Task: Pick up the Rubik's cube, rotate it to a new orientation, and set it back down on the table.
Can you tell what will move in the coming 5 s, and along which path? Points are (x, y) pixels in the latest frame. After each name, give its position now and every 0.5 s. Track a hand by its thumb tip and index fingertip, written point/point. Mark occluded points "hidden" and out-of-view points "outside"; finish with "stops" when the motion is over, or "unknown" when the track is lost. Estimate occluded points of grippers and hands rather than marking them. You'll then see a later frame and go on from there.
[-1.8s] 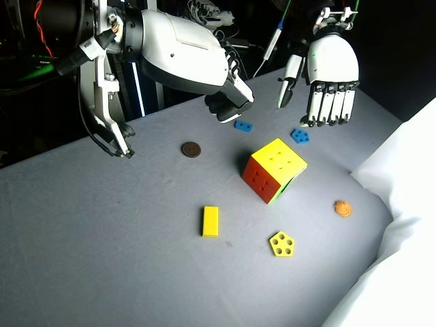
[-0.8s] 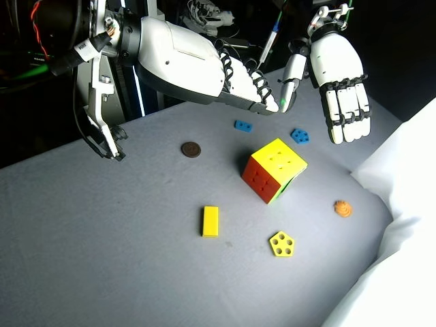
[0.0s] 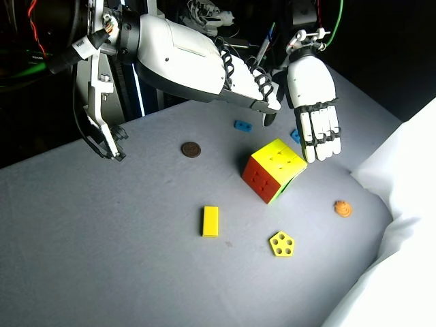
Rubik's cube: (274, 170) (274, 170) (274, 170) (274, 170) (274, 170) (274, 170) (274, 170) (274, 171) (273, 168) (270, 163) (268, 157)
left robot hand: (225, 80)/(279, 106) (224, 78)/(277, 104) (224, 84)/(277, 111) (225, 91)/(277, 117) (216, 98)/(266, 126) (213, 99)/(264, 127) (214, 99)/(264, 127) (215, 102)/(265, 131) (216, 113)/(266, 144) (214, 123)/(264, 159) (214, 126)/(263, 163)
right robot hand: (266, 126)/(310, 162) (260, 134)/(307, 171) (261, 140)/(310, 177) (262, 146)/(313, 184) (258, 149)/(306, 187) (257, 152)/(305, 191) (257, 153)/(305, 192) (258, 153)/(304, 192) (258, 149)/(301, 190) (255, 141)/(298, 186) (250, 135)/(297, 181)

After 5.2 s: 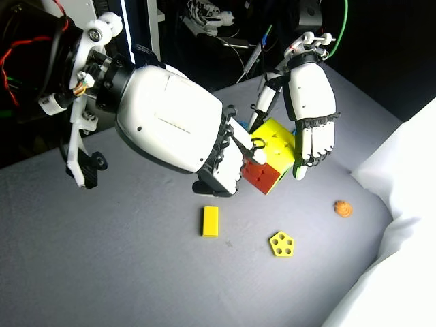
Rubik's cube: (268, 155) (271, 155) (272, 155) (272, 155) (273, 155) (273, 155) (275, 154) (277, 154) (279, 154) (281, 154) (285, 155)
left robot hand: (215, 126)/(264, 160) (215, 123)/(275, 153) (217, 124)/(269, 143) (220, 127)/(265, 143) (221, 128)/(263, 144) (220, 129)/(260, 144) (217, 132)/(248, 146) (219, 135)/(251, 147) (221, 139)/(254, 148) (225, 143)/(258, 150) (230, 146)/(262, 152)
right robot hand: (249, 134)/(298, 179) (251, 133)/(302, 179) (252, 133)/(303, 178) (252, 134)/(303, 178) (253, 134)/(304, 178) (253, 134)/(304, 178) (255, 135)/(307, 178) (257, 136)/(310, 178) (259, 137)/(313, 178) (262, 137)/(317, 177) (264, 138)/(321, 177)

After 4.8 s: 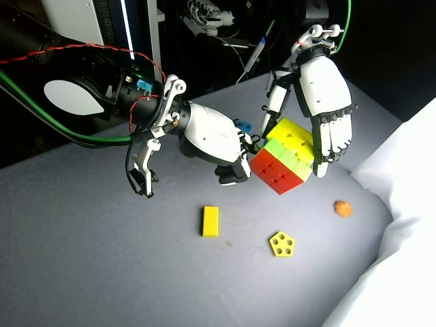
Rubik's cube: (283, 155) (287, 156) (285, 156) (281, 156) (275, 155) (273, 154) (271, 155) (265, 160) (259, 163) stops
left robot hand: (229, 145)/(261, 151) (232, 149)/(264, 153) (230, 150)/(260, 155) (226, 147)/(257, 152) (222, 134)/(256, 143) (228, 118)/(270, 131) (234, 108)/(283, 128) (238, 119)/(293, 151) stops
right robot hand: (264, 138)/(320, 177) (265, 139)/(324, 177) (264, 139)/(322, 177) (261, 137)/(317, 177) (256, 135)/(310, 178) (255, 134)/(308, 177) (253, 133)/(305, 178) (251, 137)/(296, 180) (247, 142)/(285, 182) (248, 143)/(285, 183) (245, 141)/(289, 183)

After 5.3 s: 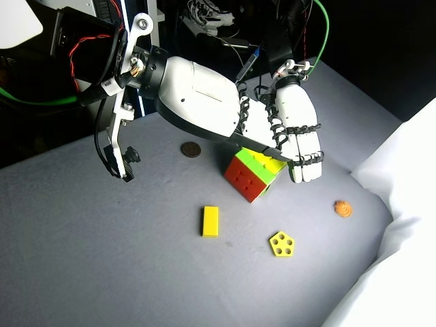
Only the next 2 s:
left robot hand: (238, 120)/(293, 154) (238, 121)/(292, 155) (234, 123)/(286, 157) (223, 132)/(259, 162) (222, 133)/(242, 167)
right robot hand: (242, 138)/(297, 183) (239, 129)/(291, 178) (236, 119)/(281, 170) (234, 110)/(263, 150) (238, 105)/(262, 134)

